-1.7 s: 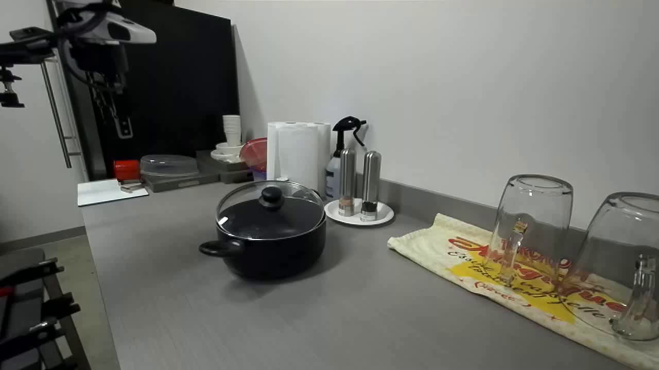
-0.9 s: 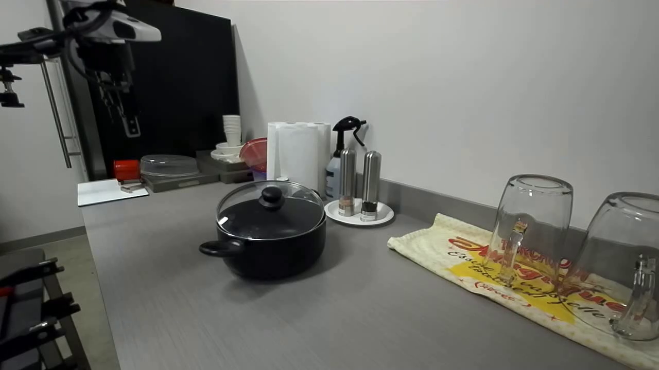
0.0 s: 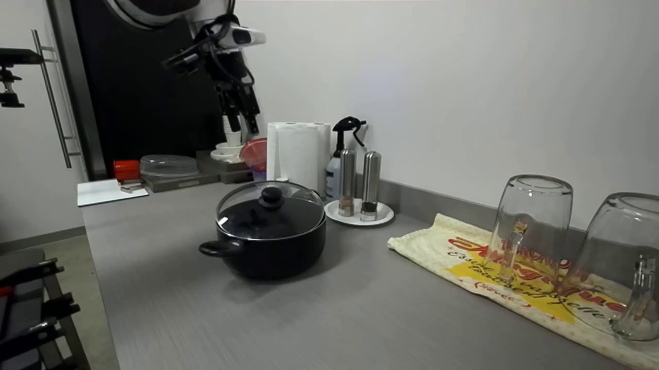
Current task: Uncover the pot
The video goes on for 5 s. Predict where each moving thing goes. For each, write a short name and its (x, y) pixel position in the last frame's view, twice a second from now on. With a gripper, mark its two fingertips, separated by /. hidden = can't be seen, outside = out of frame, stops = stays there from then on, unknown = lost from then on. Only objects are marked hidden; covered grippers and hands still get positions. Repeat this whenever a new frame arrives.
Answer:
gripper: (256, 136)/(239, 132) (285, 147)/(269, 143) (281, 185)/(270, 176) (284, 192)/(274, 181) (293, 197)/(283, 185) (297, 204)/(287, 192) (302, 199)/(291, 187) (299, 192)/(288, 181) (295, 188)/(284, 178) (285, 198)/(276, 187) (282, 201)/(273, 190)

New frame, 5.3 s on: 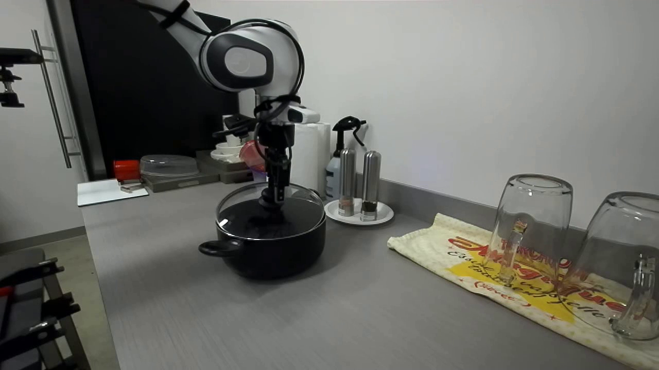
glass pot lid with black knob: (271, 210) (270, 211) (269, 205) (258, 175) (229, 161) (193, 163) (177, 180) (181, 193) (187, 201) (189, 205) (190, 208)
gripper: (280, 204)/(273, 195) (278, 203)/(274, 196) (278, 197)/(273, 190) (268, 164)/(262, 159) (240, 152)/(233, 147) (204, 153)/(194, 150) (187, 171)/(175, 170) (195, 181)/(182, 181) (199, 191)/(186, 190) (201, 194)/(189, 193) (201, 197)/(190, 197)

